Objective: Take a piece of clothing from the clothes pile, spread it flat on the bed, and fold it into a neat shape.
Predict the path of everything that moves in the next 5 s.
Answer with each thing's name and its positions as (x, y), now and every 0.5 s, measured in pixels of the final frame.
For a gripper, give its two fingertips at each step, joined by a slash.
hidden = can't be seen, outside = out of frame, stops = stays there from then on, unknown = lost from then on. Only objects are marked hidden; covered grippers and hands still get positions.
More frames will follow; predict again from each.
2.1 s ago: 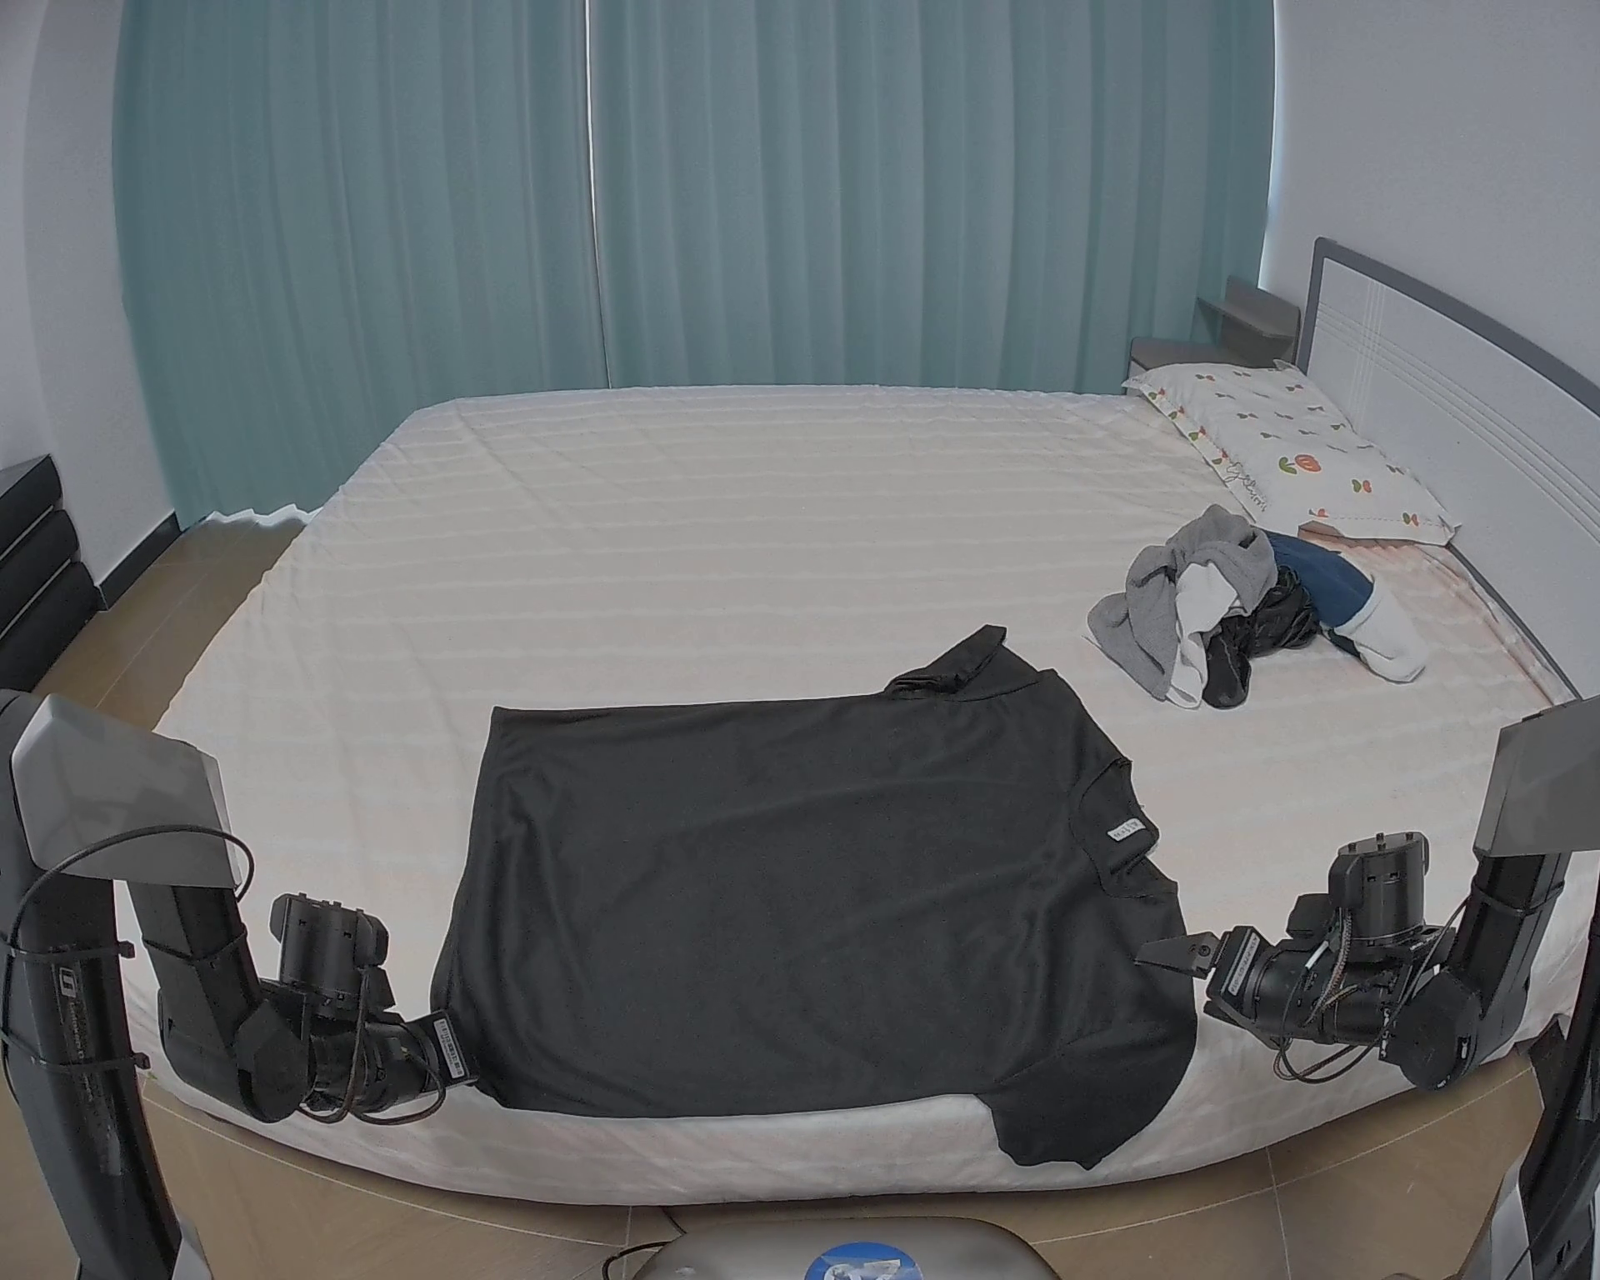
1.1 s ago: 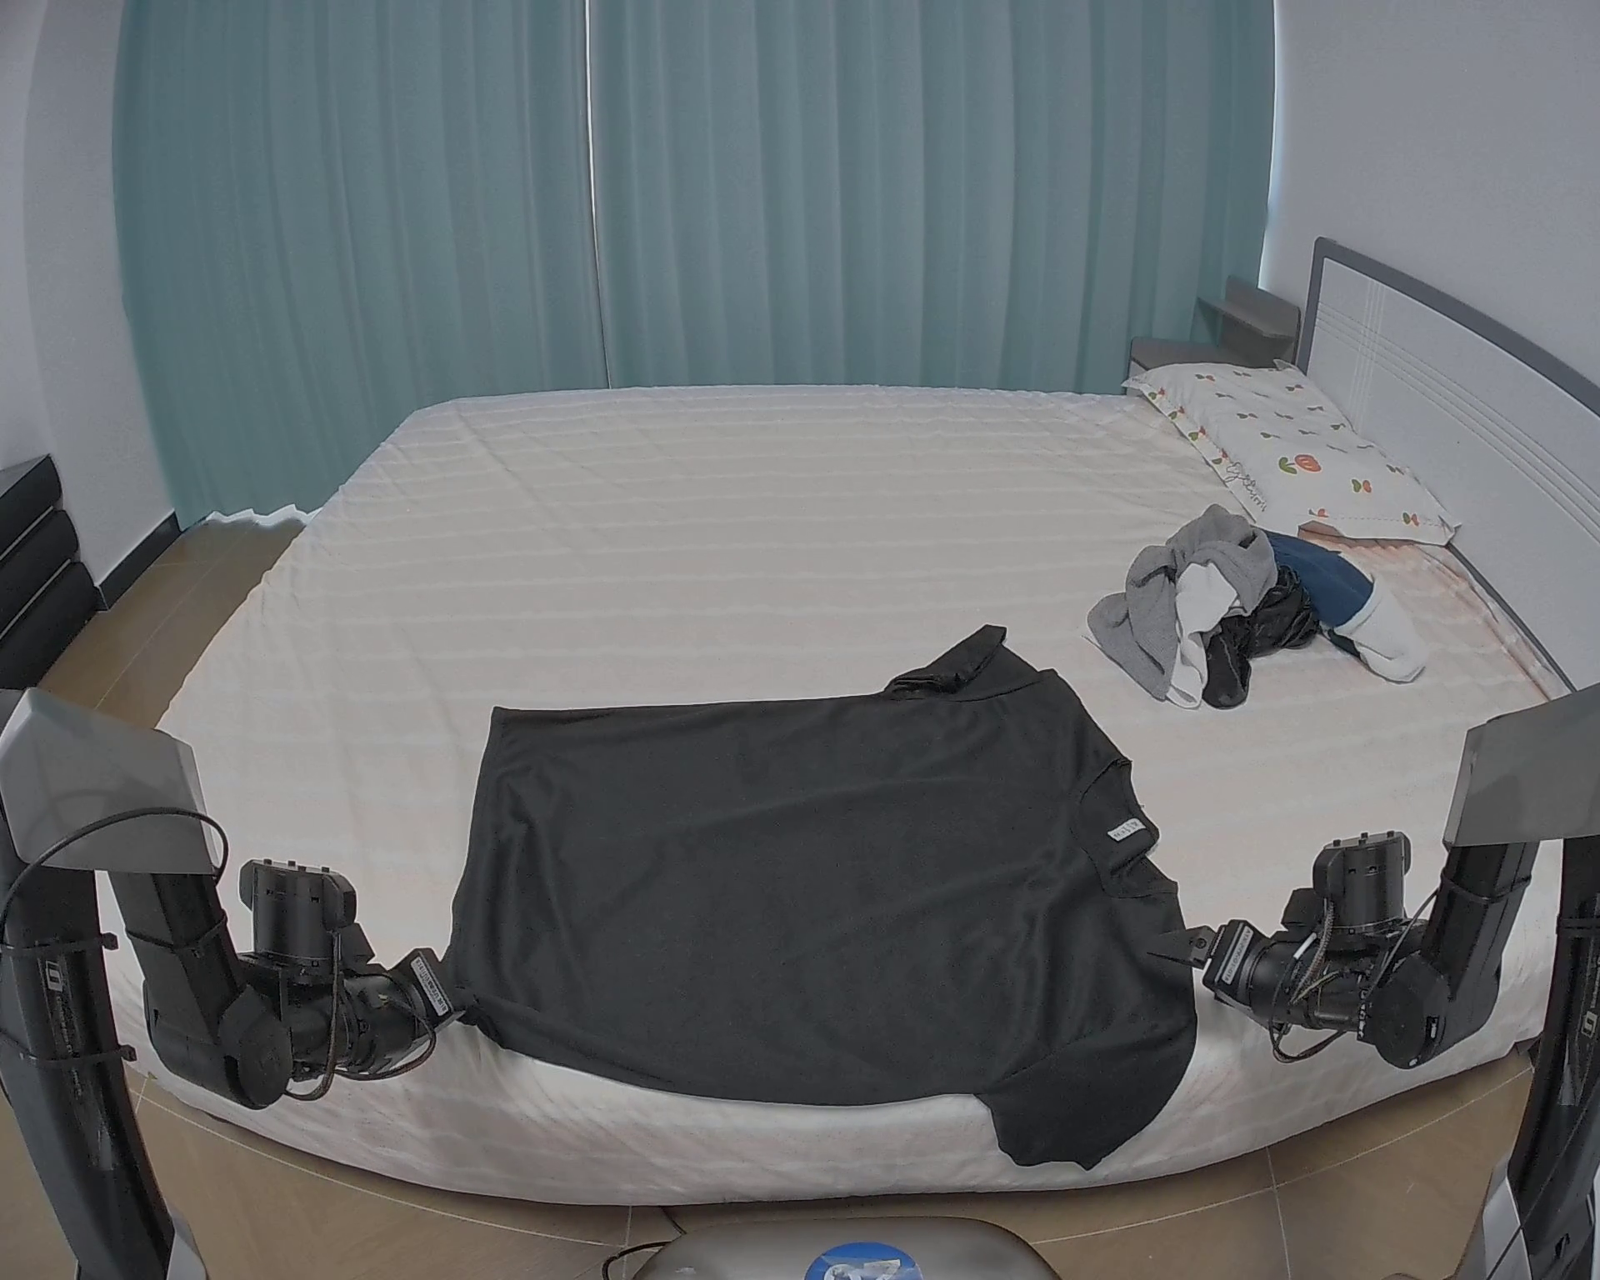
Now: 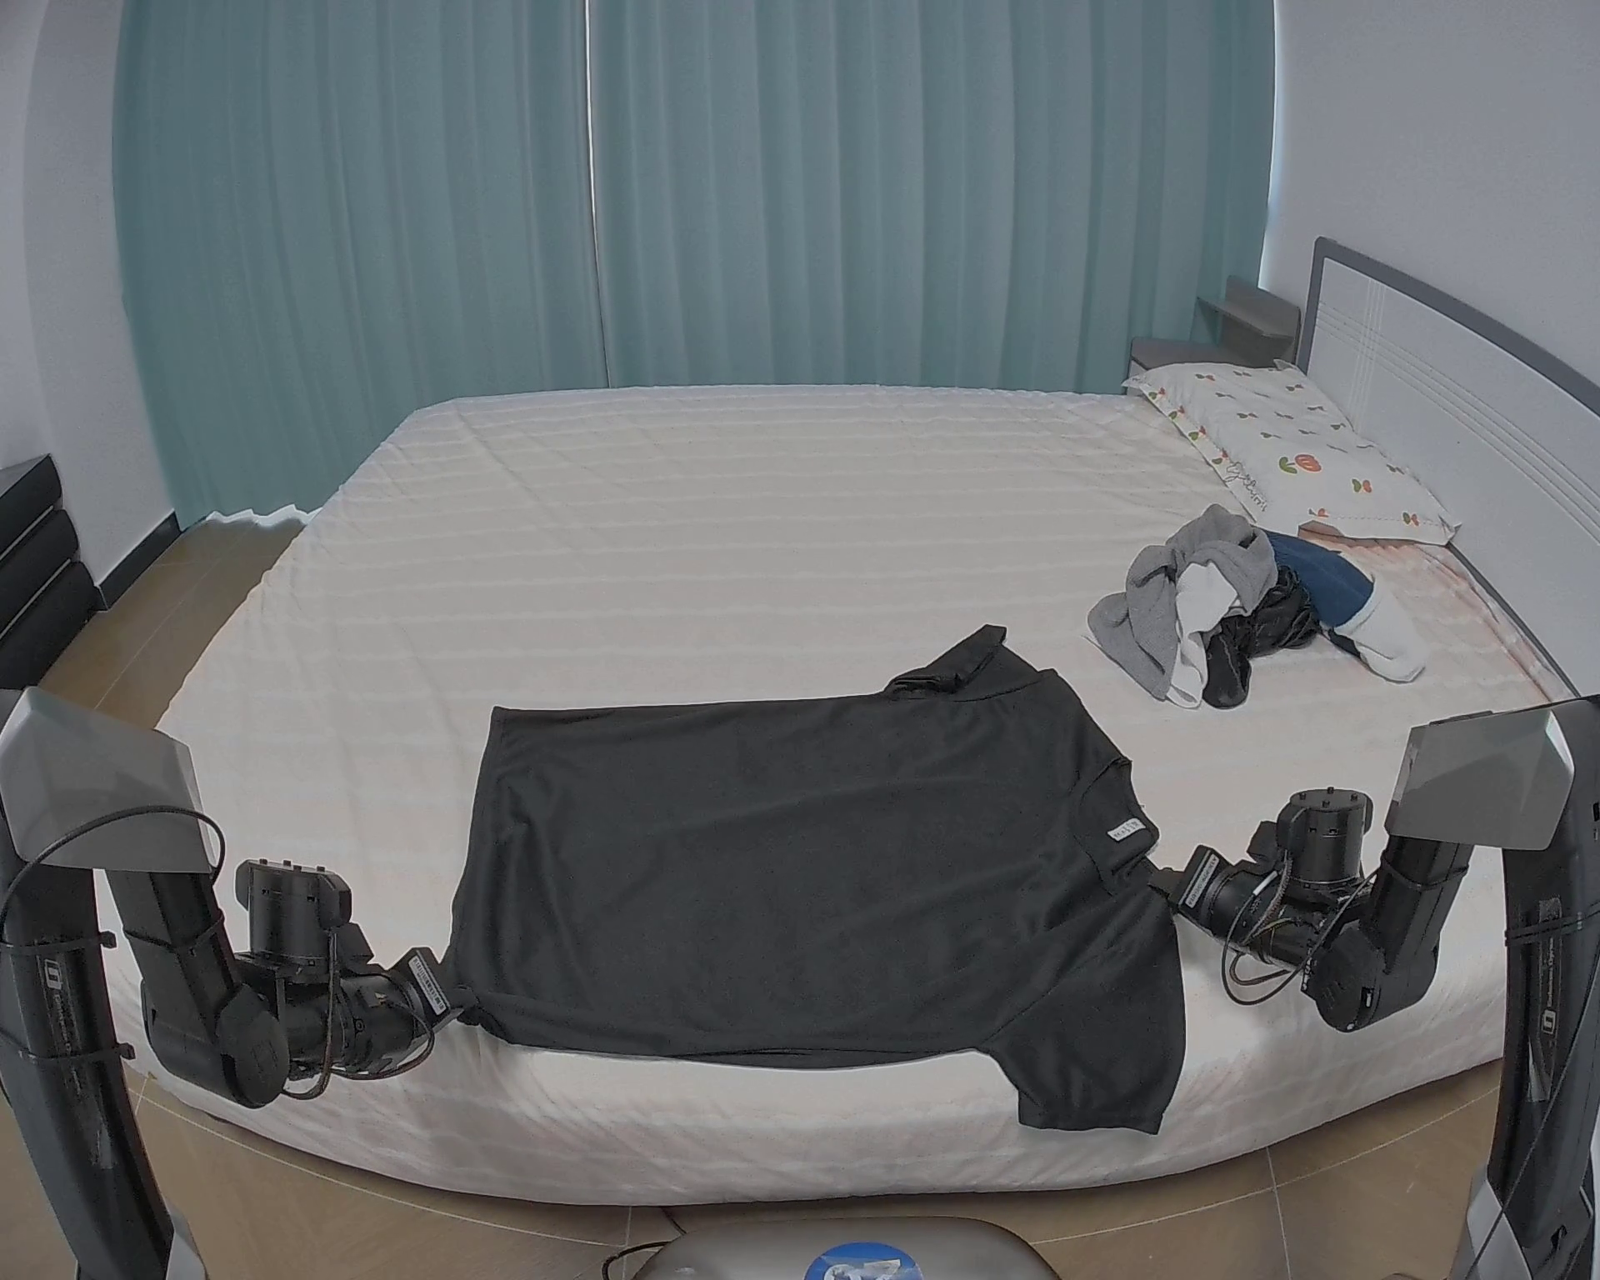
black T-shirt: (828, 877) (828, 877) (828, 877) (828, 877) (831, 880) (836, 882) (840, 885) (838, 904) stops
robot's left gripper: (469, 1000)/(473, 997) (469, 999)/(473, 996) (469, 999)/(473, 996) (470, 999)/(474, 996) (470, 999)/(474, 996) (468, 997)/(472, 994) (447, 999)/(451, 997) (433, 1033)/(438, 1031) (416, 1063)/(422, 1063) (403, 1103)/(409, 1103) (398, 1092)/(404, 1092)
robot's right gripper: (1159, 867)/(1162, 869) (1140, 843)/(1197, 889) (1155, 923)/(1216, 958) (1119, 967)/(1187, 990) (1146, 994)/(1152, 996) (1184, 998)/(1188, 999) (1215, 1043)/(1219, 1042) (1212, 1075)/(1217, 1074) (1225, 1101)/(1229, 1099) (1238, 1123)/(1242, 1120) (1244, 1103)/(1249, 1100)

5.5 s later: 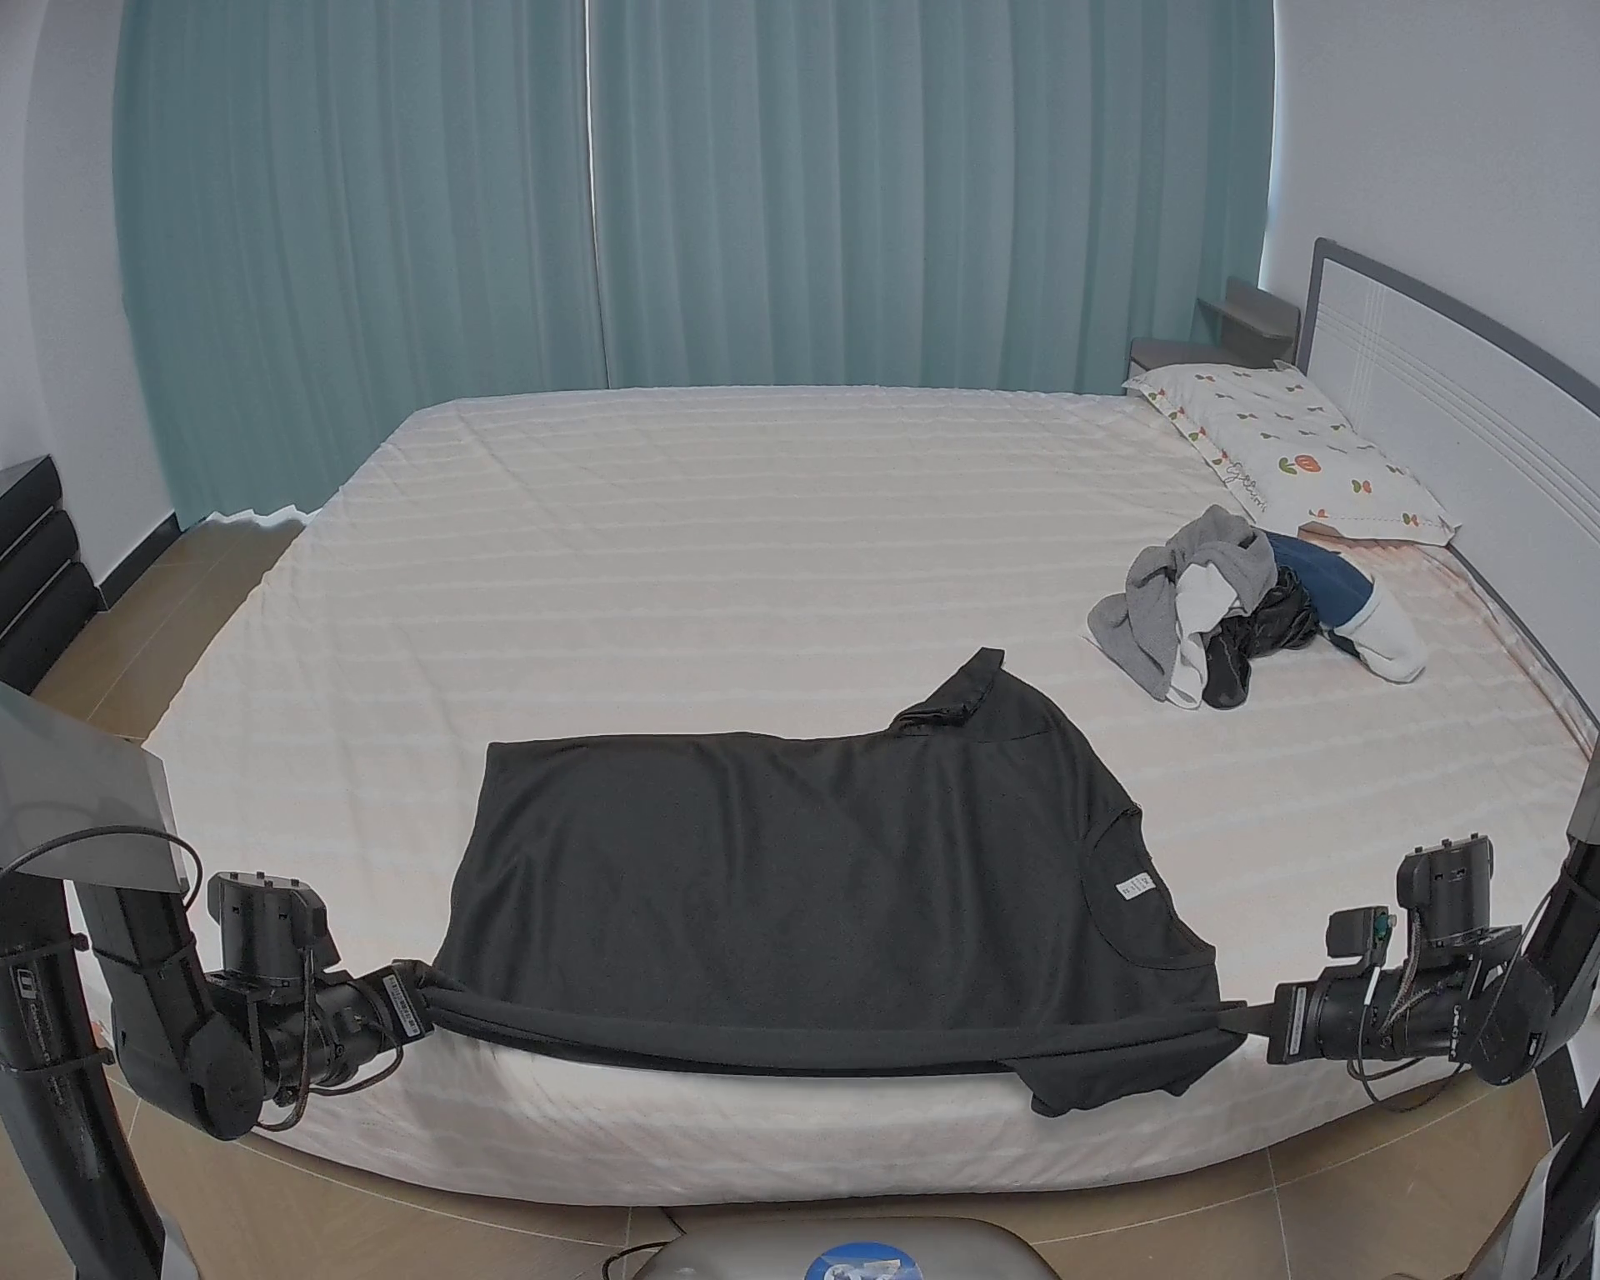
robot's left gripper: (411, 998)/(416, 996) (418, 976)/(422, 973) (417, 975)/(422, 972) (412, 990)/(416, 987) (436, 932)/(440, 928) (456, 919)/(460, 914) (465, 925)/(468, 921) (457, 941)/(480, 912) (433, 945)/(485, 851) (420, 986)/(482, 900) (435, 975)/(504, 895)
robot's right gripper: (1228, 1006)/(1232, 1006) (1216, 932)/(1220, 933) (1211, 895)/(1215, 896) (1222, 913)/(1226, 914) (1186, 879)/(1191, 880) (1168, 873)/(1172, 875) (1151, 863)/(1155, 864) (1136, 869)/(1150, 872) (1120, 828)/(1190, 849) (1149, 820)/(1215, 865) (1154, 864)/(1215, 919)

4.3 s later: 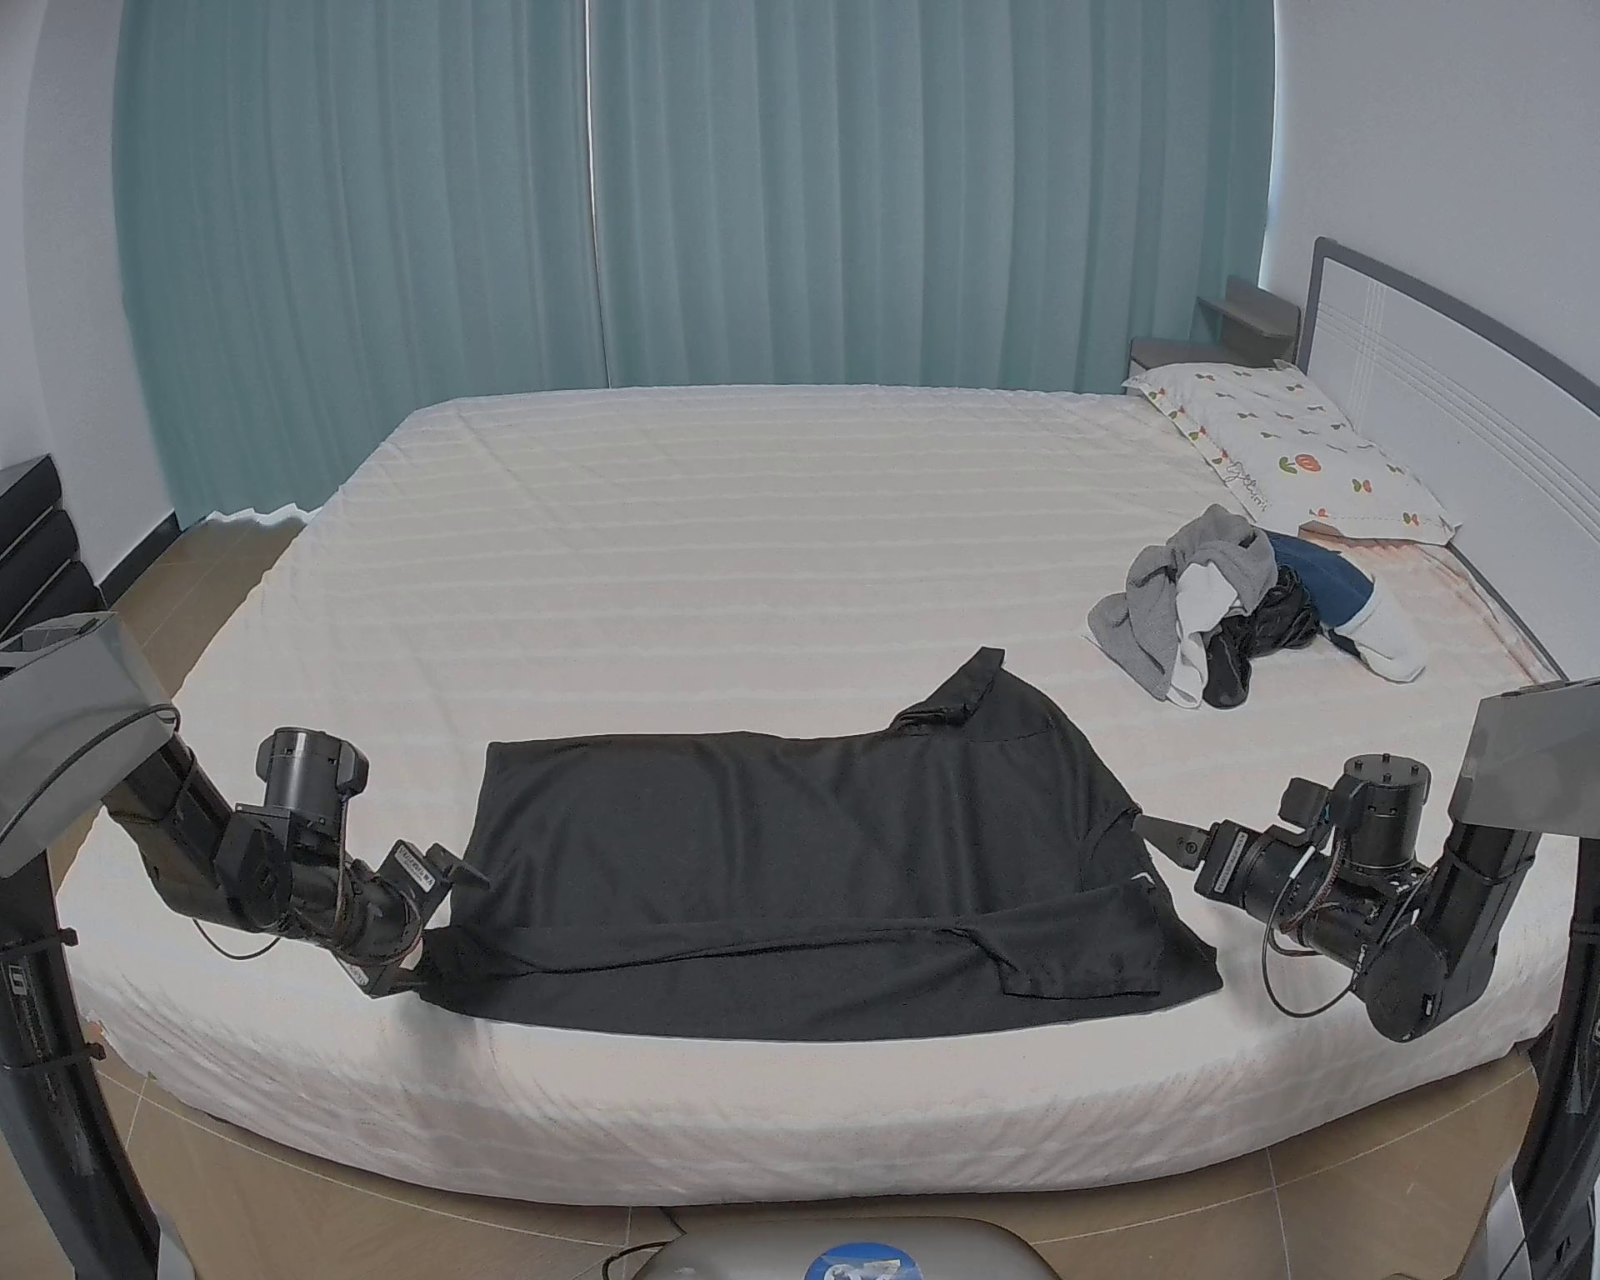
robot's left gripper: (425, 971)/(484, 883) (426, 980)/(493, 898) (451, 967)/(501, 911) (466, 909)/(469, 904) (464, 879)/(467, 874) (438, 899)/(467, 828) (451, 918)/(493, 816) (446, 888)/(505, 797) (455, 864)/(534, 817) (459, 895)/(534, 852) (469, 877)/(474, 874)
robot's right gripper: (1143, 810)/(1217, 836) (1156, 852)/(1216, 908) (1153, 871)/(1214, 925) (1152, 874)/(1214, 928) (1149, 884)/(1211, 936) (1149, 882)/(1211, 935) (1150, 882)/(1212, 935) (1149, 885)/(1211, 937) (1138, 896)/(1201, 946) (1132, 899)/(1196, 949) (1134, 867)/(1198, 915)

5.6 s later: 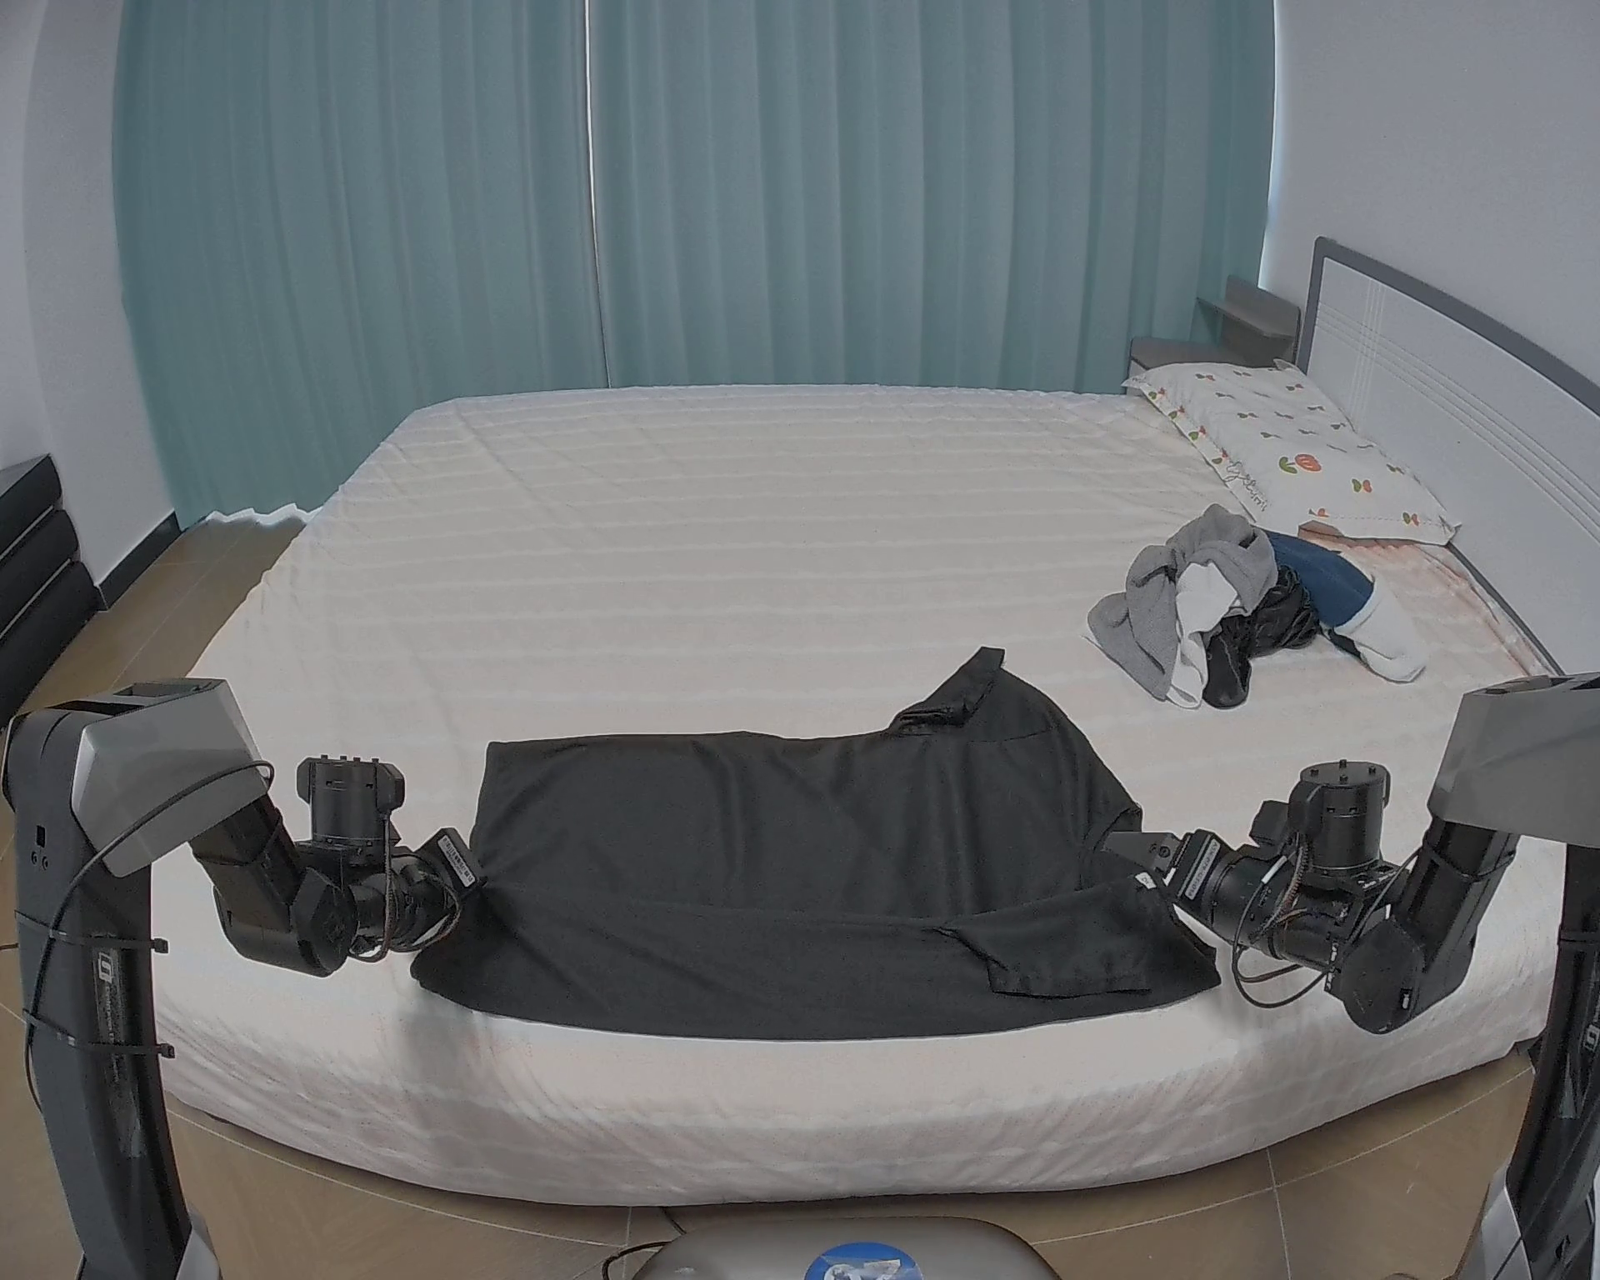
robot's left gripper: (469, 879)/(474, 875) (472, 884)/(476, 880) (472, 882)/(477, 878) (472, 883)/(477, 878) (472, 883)/(476, 879) (471, 885)/(478, 879) (417, 860)/(477, 794) (418, 858)/(475, 789) (487, 888)/(546, 811) (509, 917)/(575, 846) (467, 904)/(536, 840)
robot's right gripper: (1115, 830)/(1181, 880) (1097, 850)/(1159, 895) (1100, 844)/(1162, 888) (1125, 875)/(1136, 882) (1149, 846)/(1152, 849) (1130, 845)/(1162, 866) (1139, 840)/(1198, 885) (1148, 847)/(1206, 894) stops

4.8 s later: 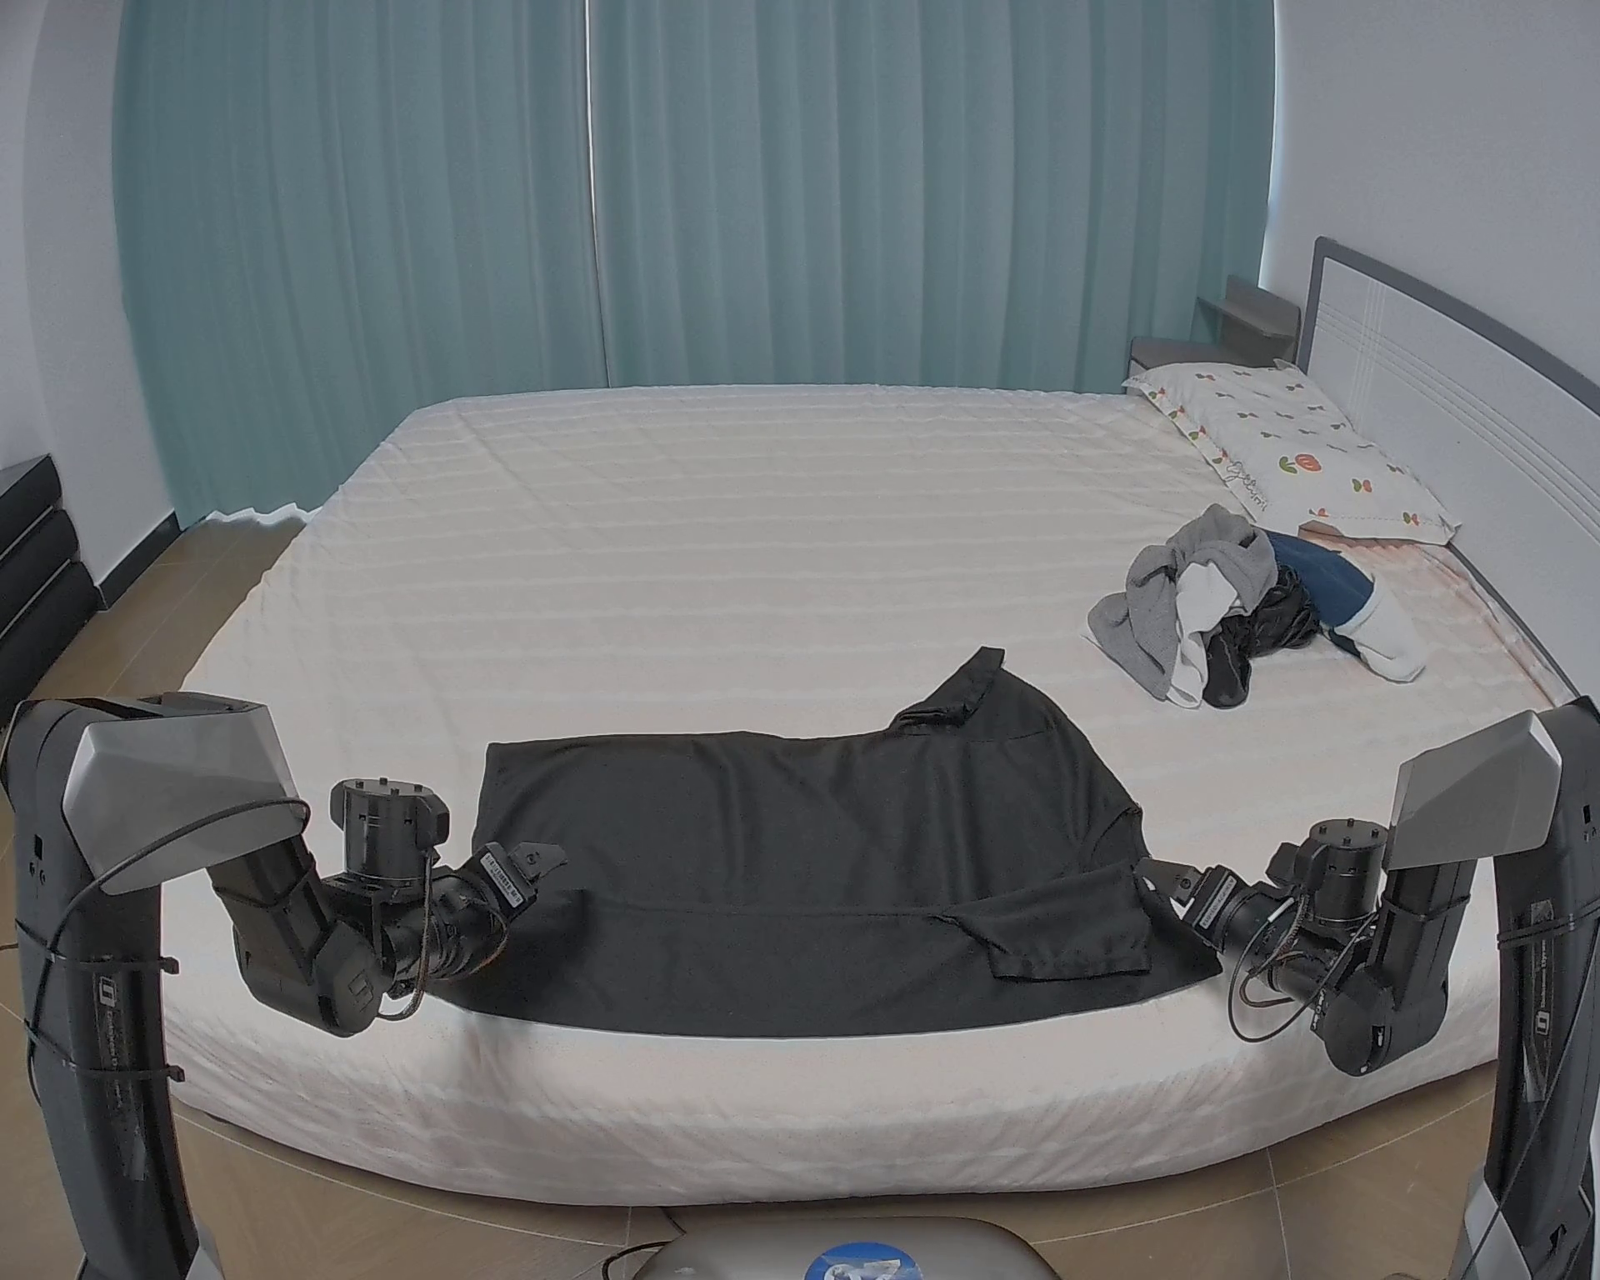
black T-shirt: (820, 877) (820, 877) (820, 877) (820, 906) (821, 931) (824, 941) (825, 949) (825, 954) (825, 969) stops
robot's left gripper: (484, 916)/(555, 853) (449, 906)/(517, 842) (440, 909)/(512, 841) (437, 861)/(496, 779) (442, 859)/(500, 777) (446, 859)/(504, 779) (448, 865)/(506, 785) (454, 861)/(509, 778) (454, 859)/(510, 776) (451, 833)/(505, 752) (442, 824)/(500, 754)

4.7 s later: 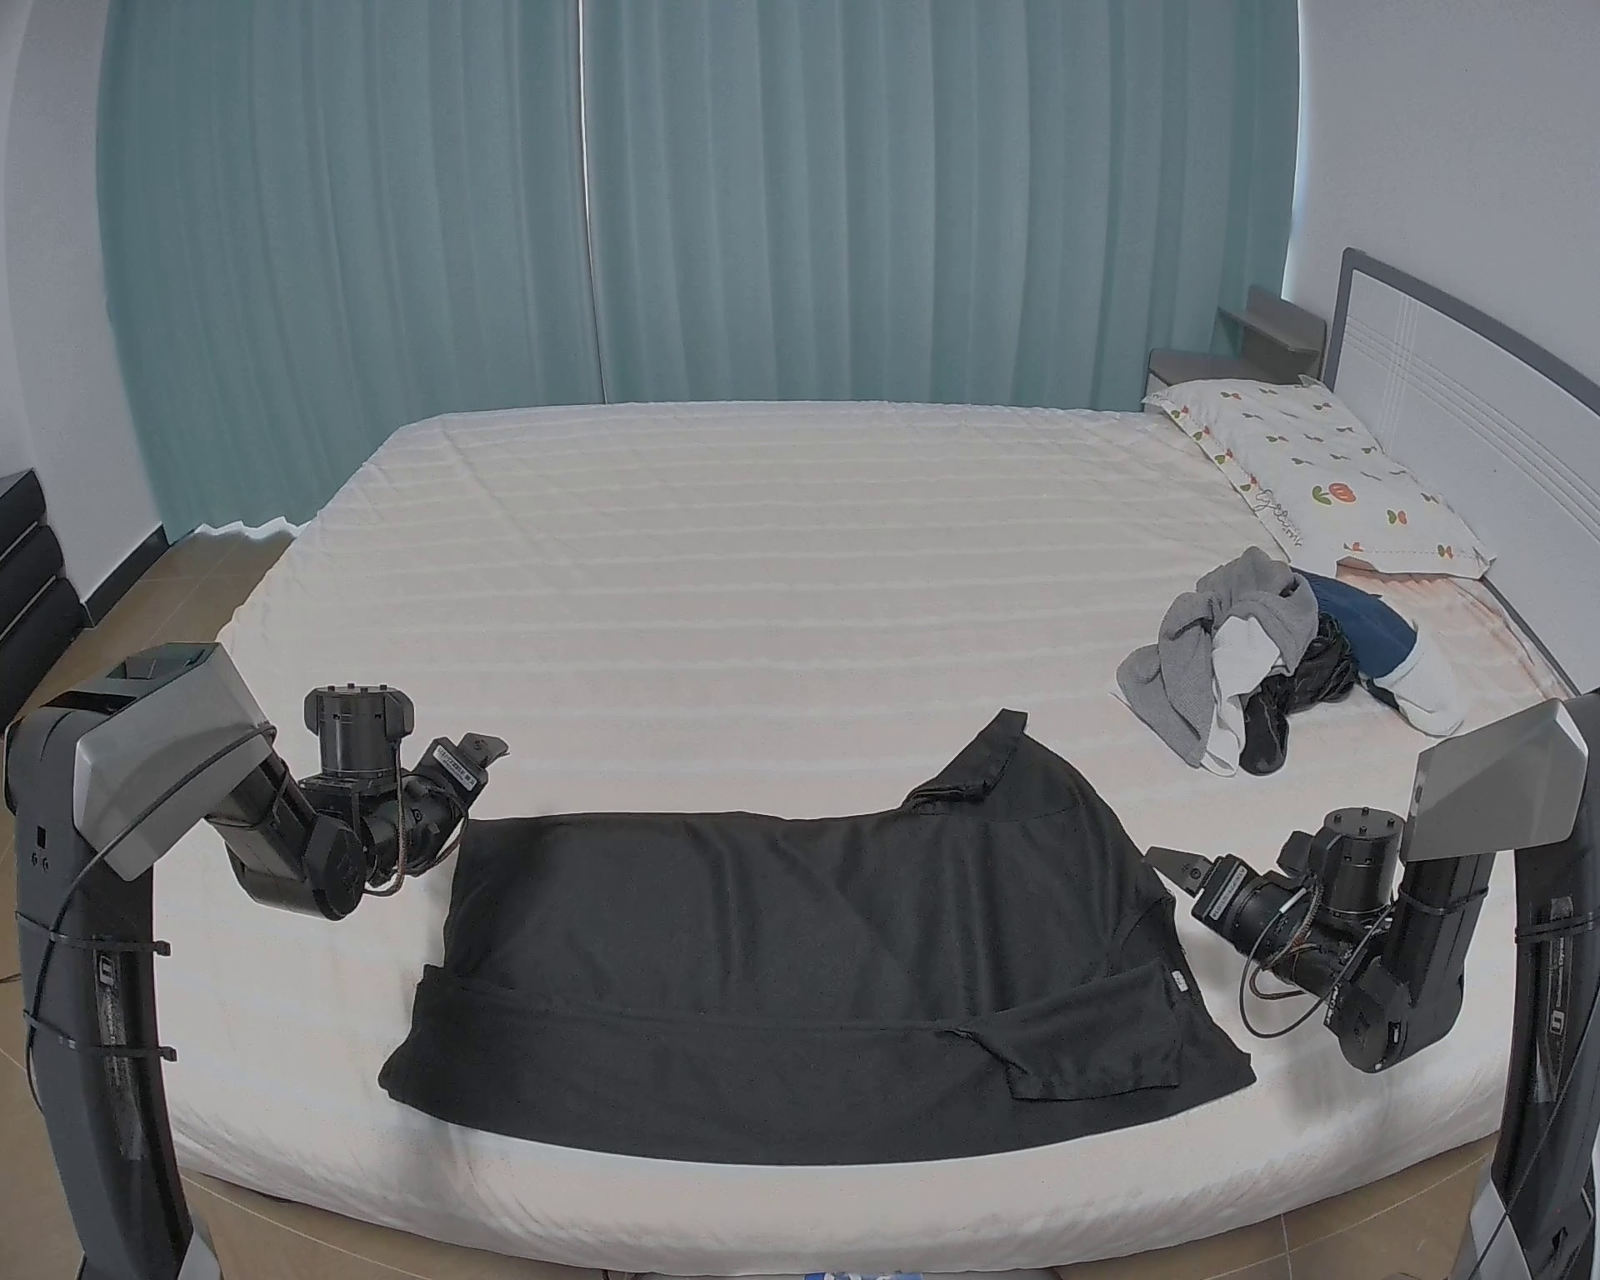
robot's left gripper: (446, 825)/(500, 747) (444, 829)/(506, 766) (471, 830)/(491, 812) (470, 811)/(473, 807) (466, 821)/(469, 818) (467, 837)/(470, 834) (467, 838)/(470, 835) (460, 829)/(463, 825) (430, 804)/(433, 800) (426, 797)/(428, 793) (418, 789)/(421, 785)
robot's right gripper: (1154, 844)/(1213, 891) (1143, 857)/(1202, 902) (1140, 855)/(1201, 899) (1105, 841)/(1174, 884) (1067, 736)/(1141, 777) (1045, 744)/(1116, 780) (1078, 777)/(1092, 784) (1114, 762)/(1118, 765) (1124, 743)/(1128, 745) (1124, 730)/(1128, 732) (1128, 720)/(1132, 722)

